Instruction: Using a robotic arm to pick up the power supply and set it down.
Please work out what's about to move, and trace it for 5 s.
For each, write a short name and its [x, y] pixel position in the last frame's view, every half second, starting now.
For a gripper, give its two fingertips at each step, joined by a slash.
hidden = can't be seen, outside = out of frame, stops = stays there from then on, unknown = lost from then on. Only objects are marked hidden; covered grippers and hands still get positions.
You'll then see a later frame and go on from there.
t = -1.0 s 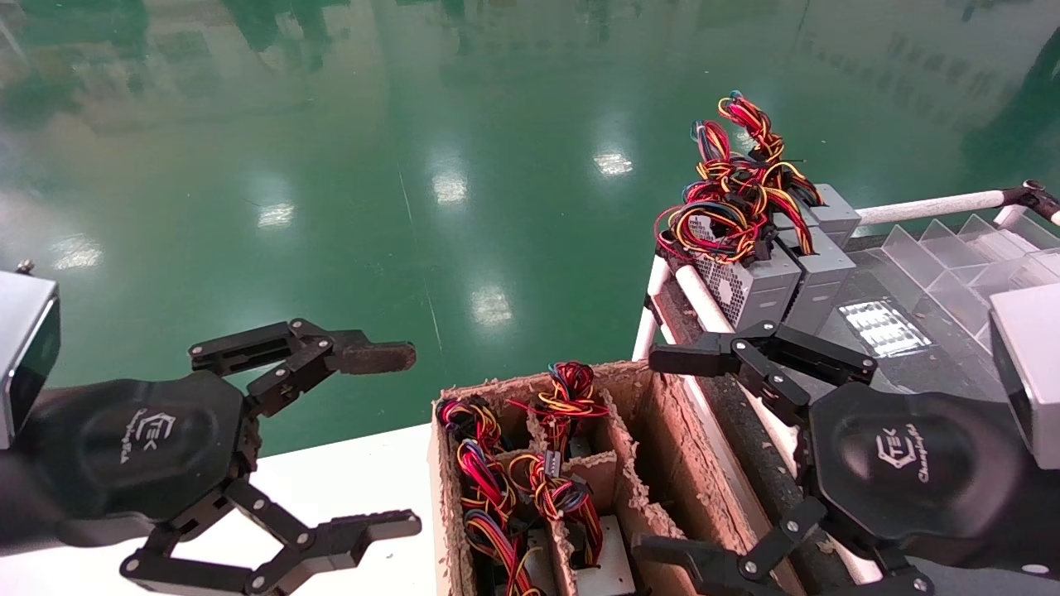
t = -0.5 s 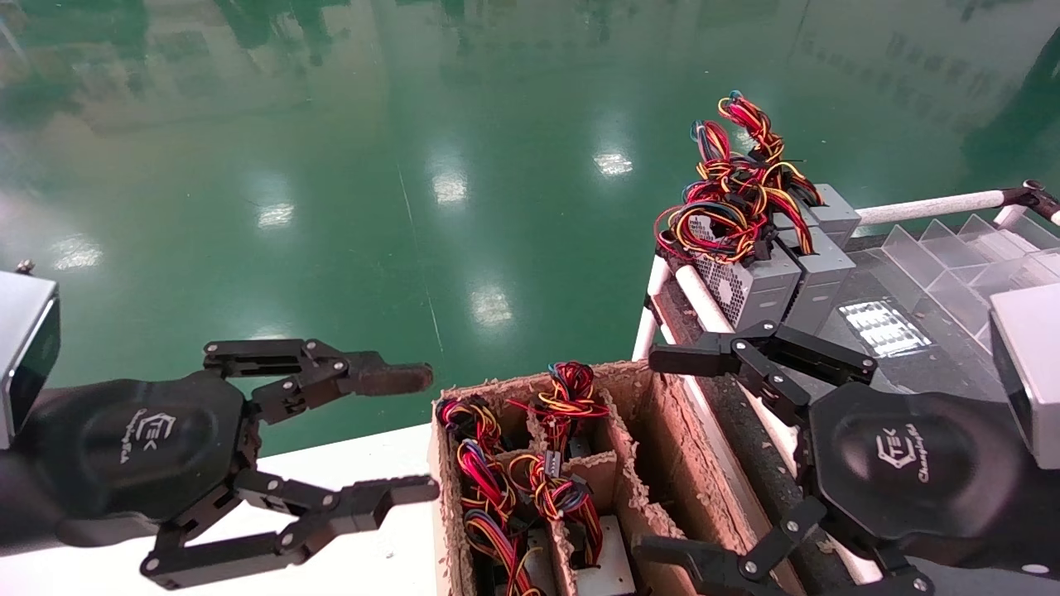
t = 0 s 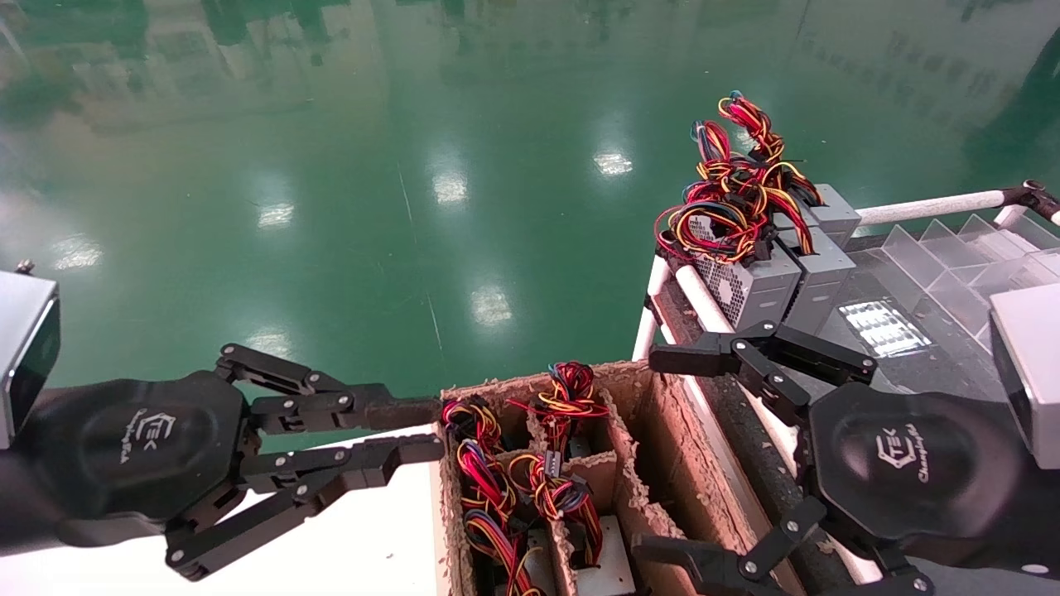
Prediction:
grey power supply with coloured cables: [591, 551] [591, 551] [591, 551] [591, 551] [591, 551] [591, 551] [591, 551] [591, 551] [591, 540] [598, 488] [638, 374]
robot's left gripper: [438, 456]/[438, 405] [441, 436]/[441, 424] [441, 437]/[440, 423] [437, 462]/[437, 401] [420, 506]/[422, 368] [404, 532]/[409, 352] stops
robot's right gripper: [639, 543]/[648, 393] [639, 543]/[648, 393] [639, 542]/[648, 392] [633, 513]/[648, 388] [587, 525]/[609, 432] [560, 544]/[583, 460] [548, 535]/[567, 471] [545, 523]/[554, 491] [550, 486]/[554, 475] [570, 396]/[574, 387] [648, 235]/[653, 226]

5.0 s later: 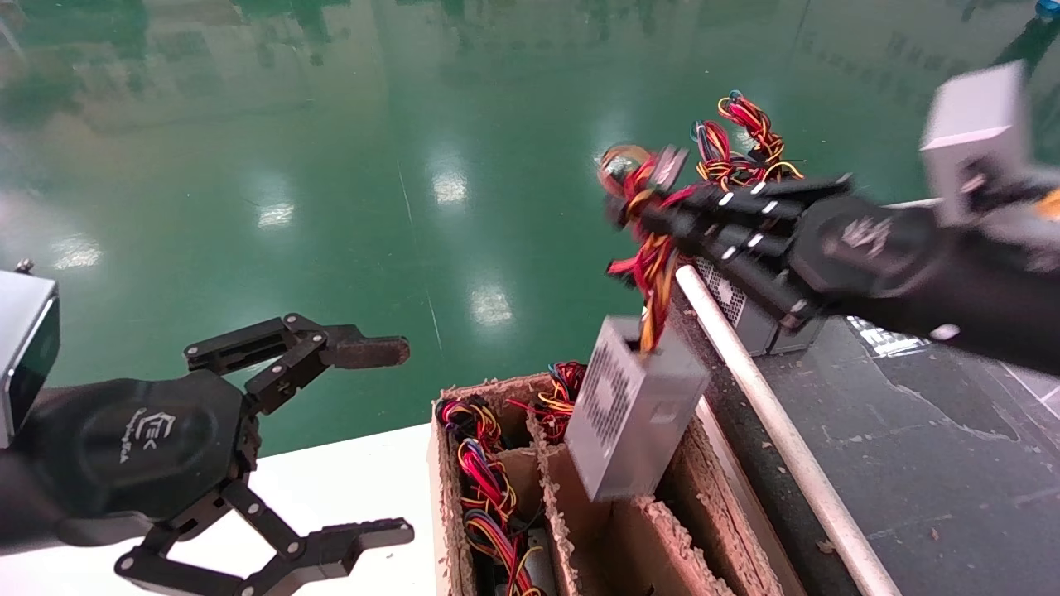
grey power supply with coloured cables: [638, 374] [760, 347] [882, 319] [919, 302] [900, 293] [881, 284] [865, 269] [854, 260] [849, 260] [846, 271] [845, 275]
robot's right gripper: [648, 235]/[653, 226] [806, 131]/[814, 122] [947, 165]/[955, 157] [943, 171]/[952, 165] [893, 154]/[901, 149] [886, 143]/[893, 137] [868, 141]/[875, 136] [842, 133]/[848, 128] [836, 134]/[843, 129] [841, 133]/[857, 122] [834, 118]/[874, 88]

